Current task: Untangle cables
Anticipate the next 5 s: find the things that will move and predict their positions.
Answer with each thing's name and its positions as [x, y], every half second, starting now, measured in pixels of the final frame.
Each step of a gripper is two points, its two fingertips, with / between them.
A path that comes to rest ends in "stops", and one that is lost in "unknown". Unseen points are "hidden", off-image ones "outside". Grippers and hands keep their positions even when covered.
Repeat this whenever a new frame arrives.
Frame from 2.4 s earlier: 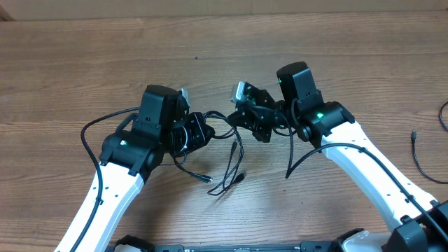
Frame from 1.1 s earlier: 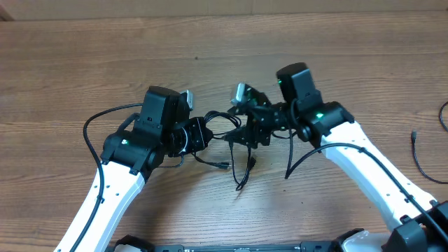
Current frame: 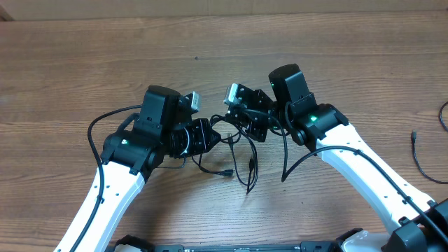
long black cable: [233, 150] [233, 149] [233, 149] [231, 148] [225, 149] [221, 151] [229, 149] [232, 147] [232, 146] [249, 138] [260, 133]
short black cable: [229, 146] [229, 145] [229, 145] [228, 144] [221, 145] [216, 146] [225, 143] [227, 142] [228, 140] [240, 133] [247, 128]
robot's left gripper: [219, 137]/[219, 137] [219, 137]/[220, 137] [220, 138]/[220, 138] [220, 137]/[220, 137] [194, 145]/[194, 145] [198, 139]/[198, 139] [215, 138]/[215, 138] [217, 136]/[217, 136] [221, 133]/[221, 133] stops
robot's right gripper: [227, 118]/[227, 118] [226, 120]/[227, 115] [226, 122]/[228, 113] [228, 116]/[228, 116] [238, 111]/[238, 111] [232, 122]/[241, 102] [231, 114]/[231, 114] [231, 116]/[232, 113] [232, 114]/[232, 114] [256, 101]/[256, 101] [297, 99]/[297, 99]

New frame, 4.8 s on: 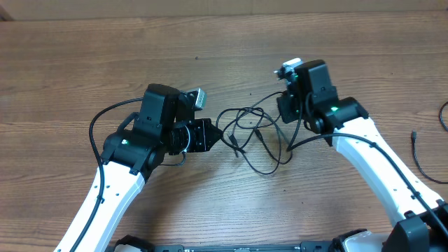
long black cable: [259, 133] [259, 134] [258, 134] [246, 140] [246, 141] [245, 141] [245, 141] [246, 141] [257, 130] [270, 131] [275, 130]
short black cable: [246, 128] [245, 128] [242, 127] [234, 129] [234, 130] [234, 130] [234, 130] [234, 129] [240, 119] [248, 121] [251, 121]
robot's left gripper: [220, 133]/[221, 133] [220, 134]/[220, 134] [206, 137]/[207, 137] [205, 136]/[205, 136] [205, 136]/[205, 136] [205, 136]/[205, 136] [205, 136]/[205, 136] [205, 136]/[205, 136] [203, 139]/[203, 139] [200, 140]/[201, 140] [181, 149]/[182, 149]
robot's right gripper: [286, 98]/[286, 98] [301, 102]/[301, 102] [308, 105]/[308, 105] [269, 99]/[291, 93] [252, 116]/[268, 94] [248, 122]/[258, 107] [249, 121]/[252, 117] [255, 117]/[255, 117] [286, 110]/[286, 110] [298, 111]/[298, 111] [308, 111]/[308, 111]

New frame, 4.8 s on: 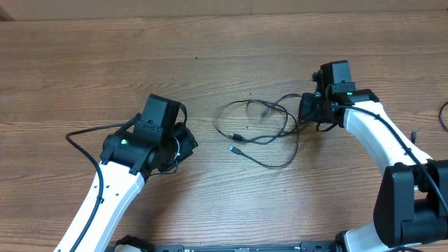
long black cable: [275, 130] [275, 129] [276, 128] [276, 128] [276, 128] [276, 128] [276, 128] [274, 125] [263, 100] [253, 75] [275, 56]
short black cable: [252, 121] [251, 120] [252, 119] [252, 119] [252, 119] [252, 119] [252, 119] [250, 116] [244, 113] [238, 110] [237, 109]
robot's left gripper: [188, 147]/[188, 147] [178, 151]/[181, 147] [173, 154]/[186, 142] [165, 160]/[192, 135] stops
robot's right gripper: [305, 111]/[305, 111] [304, 109]/[314, 112] [295, 106]/[317, 112] [277, 111]/[298, 108] [258, 123]/[274, 116] [255, 128]/[271, 118] [258, 131]/[273, 122] [263, 131]/[263, 131] [259, 95]/[259, 95] [261, 40]/[261, 40] outside

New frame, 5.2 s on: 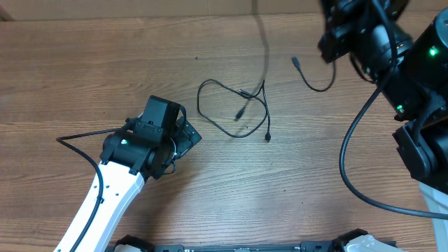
long black cable: [287, 49] [369, 50] [424, 62] [421, 49] [428, 80] [431, 99] [431, 99] [431, 99] [431, 99] [431, 99] hidden
short black cable: [237, 109] [237, 109] [237, 109] [237, 109] [237, 109] [237, 109] [237, 109] [237, 109] [240, 108] [267, 89] [332, 54]
robot's right gripper: outside outside outside outside outside [390, 30]/[417, 42] [281, 63]/[307, 59] [252, 96]/[276, 89] [265, 93]/[265, 93] [292, 45]/[292, 45] outside

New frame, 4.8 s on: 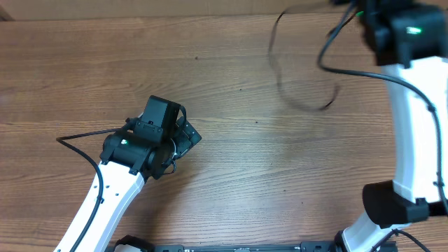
short black cable: [301, 62] [378, 43] [404, 63] [409, 69] [413, 74] stops
robot's left gripper: [165, 160]/[192, 135] [165, 160]/[192, 135] [165, 160]/[192, 135] [165, 160]/[192, 135] [165, 160]/[192, 135] [165, 160]/[192, 135] [165, 160]/[192, 135] [165, 160]/[192, 135] [164, 160]/[192, 135] [143, 151]/[174, 129] [129, 130]/[165, 124]
robot's right gripper: outside outside outside outside outside [339, 11]/[369, 20] [270, 34]/[300, 35] stops

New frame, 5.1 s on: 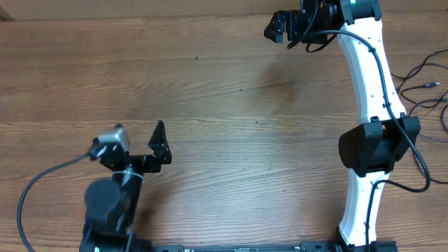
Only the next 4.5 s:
robot's left gripper: [123, 124]/[161, 122] [102, 128]/[147, 130] [107, 136]/[150, 138] [120, 147]/[158, 146] stops
robot's right gripper: [268, 35]/[298, 36] [268, 35]/[298, 36] [268, 35]/[298, 36] [268, 35]/[298, 36] [268, 35]/[298, 36] [268, 35]/[298, 36] [268, 35]/[298, 36] [268, 35]/[298, 36] [281, 9]/[316, 7] [289, 43]/[324, 38]

